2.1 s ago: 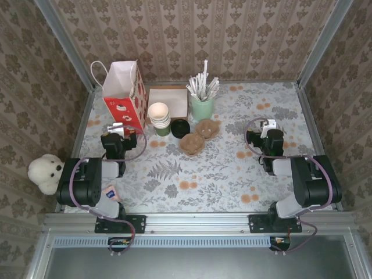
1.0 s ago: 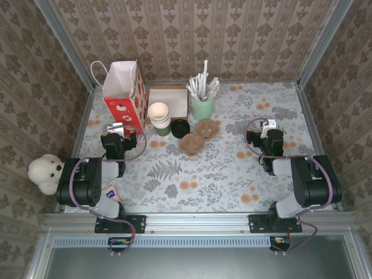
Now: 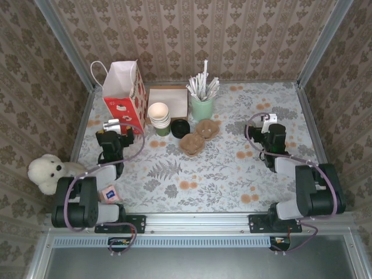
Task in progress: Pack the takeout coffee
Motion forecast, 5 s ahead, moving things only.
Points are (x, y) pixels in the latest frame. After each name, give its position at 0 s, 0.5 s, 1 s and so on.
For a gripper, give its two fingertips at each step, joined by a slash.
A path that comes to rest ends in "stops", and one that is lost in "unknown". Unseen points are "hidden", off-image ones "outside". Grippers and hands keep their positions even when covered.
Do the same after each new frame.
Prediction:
green paper cup: (159, 115) (159, 115) (159, 115) (159, 115) (160, 115) (162, 115) (162, 114) (158, 108) (157, 98) (161, 108) (169, 134)
robot's left gripper: (105, 131)/(126, 128) (110, 134)/(132, 125) (132, 130)/(151, 121) (143, 121)/(154, 116) (147, 118)/(154, 115) (150, 116)/(151, 116) (152, 113)/(152, 113) (146, 107)/(146, 107) (145, 97)/(145, 97) (142, 97)/(142, 97) (156, 127)/(156, 127)
robot's right gripper: (249, 125)/(269, 125) (258, 108)/(278, 115) (252, 122)/(268, 133) (249, 122)/(265, 132) (250, 119)/(266, 128) (249, 119)/(266, 129) (248, 120)/(265, 129) (248, 119)/(265, 129) (244, 119)/(261, 128) (232, 119)/(250, 126) (202, 119)/(220, 124)

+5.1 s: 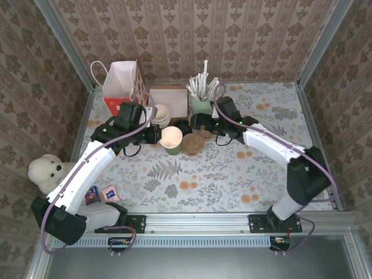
green paper cup: (171, 141) (179, 159) (183, 160) (186, 161) stops
black cup lid: (183, 128) (183, 128) (183, 128) (183, 128) (182, 128) (182, 128) (182, 127) (182, 125) (181, 121) (178, 117) (179, 114)
brown pulp cup carrier: (199, 137) (198, 136) (214, 136) (222, 137) stops
robot's left gripper: (160, 134)/(160, 134) (169, 151)/(169, 151) (174, 152)/(174, 152) (178, 153)/(178, 153) (176, 149)/(183, 153) (152, 134)/(171, 135) (143, 135)/(162, 132) (143, 134)/(162, 129) (143, 136)/(161, 130) (154, 129)/(169, 124) (170, 119)/(178, 117)
robot's right gripper: (192, 123)/(210, 127) (178, 133)/(194, 140) (202, 131)/(220, 139) (196, 129)/(213, 133) (188, 128)/(198, 129) (188, 126)/(195, 126) (189, 125)/(192, 125) (189, 123)/(192, 123) (190, 121)/(191, 120) (189, 117)/(190, 117) (188, 115)/(190, 115)

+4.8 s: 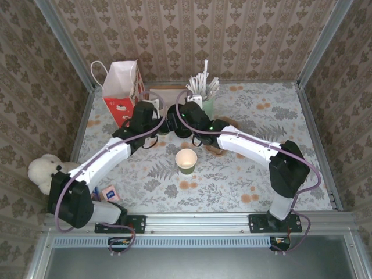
black cup lid: (177, 114) (180, 114) (181, 113) (183, 110) (184, 112) (184, 113) (182, 116) (179, 120) (176, 123) (169, 134) (167, 138)
robot's left gripper: (165, 121)/(178, 119) (172, 117)/(173, 117) (172, 112)/(172, 112) (177, 109)/(177, 109) (179, 109)/(179, 110) (180, 110)/(180, 110) (178, 108)/(183, 113) (148, 99)/(165, 108) (138, 101)/(154, 107) (150, 116)/(160, 126) (157, 126)/(162, 133)
robot's right gripper: (187, 114)/(189, 114) (188, 114)/(191, 114) (189, 112)/(206, 105) (185, 115)/(199, 103) (187, 114)/(195, 107) (187, 114)/(190, 112) (193, 110)/(195, 107) (191, 105)/(192, 101) (175, 120)/(173, 118) (168, 134)/(166, 133) (166, 138)/(164, 137)

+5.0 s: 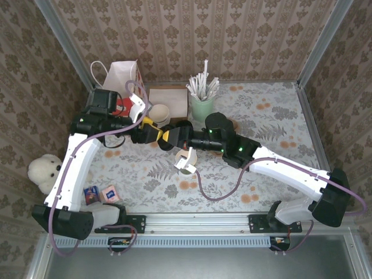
black cup lid: (167, 138) (167, 140) (167, 138) (168, 136) (167, 132) (173, 142) (178, 149) (182, 153) (184, 155) stops
robot's left gripper: (157, 126)/(162, 133) (161, 131)/(163, 135) (163, 134)/(163, 134) (162, 130)/(162, 130) (160, 128)/(160, 128) (165, 139)/(165, 139) (170, 150)/(170, 150) (174, 151)/(174, 151) (176, 154)/(176, 154) stops
robot's right gripper: (166, 138)/(164, 137) (165, 140)/(163, 140) (166, 141)/(164, 140) (172, 148)/(162, 131) (182, 141)/(202, 125) (202, 138)/(222, 143) (203, 147)/(220, 154) (202, 148)/(217, 156) (201, 149)/(215, 157) stops

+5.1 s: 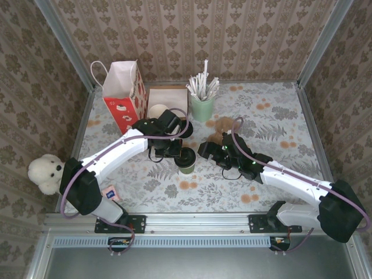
robot's left gripper: (177, 155)/(177, 155) (179, 156)/(179, 156) (179, 157)/(179, 157) (180, 157)/(180, 157) (180, 156)/(180, 156) (180, 159)/(180, 159) (183, 153)/(183, 153) stops
robot's right gripper: (200, 150)/(213, 157) (199, 151)/(212, 159) (198, 154)/(210, 161) (196, 158)/(206, 164) (196, 158)/(204, 163) (198, 159)/(206, 164) (200, 157)/(211, 164) (196, 153)/(211, 158) (198, 150)/(209, 156) (196, 150)/(207, 157) (195, 149)/(206, 156)

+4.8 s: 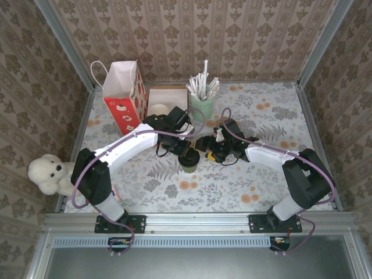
robot's left gripper: (183, 153)/(183, 153) (182, 152)/(182, 152) (182, 151)/(182, 151) (182, 151)/(182, 151) (184, 151)/(184, 151) (184, 150)/(184, 150) (184, 150)/(185, 150) (185, 150)/(185, 150) (184, 150)/(186, 150) (183, 145)/(186, 145) (172, 154)/(177, 153)
robot's right gripper: (195, 149)/(205, 157) (194, 147)/(208, 154) (192, 160)/(207, 160) (190, 162)/(205, 159) (189, 163)/(205, 159) (193, 153)/(210, 153) (195, 150)/(210, 155) stops

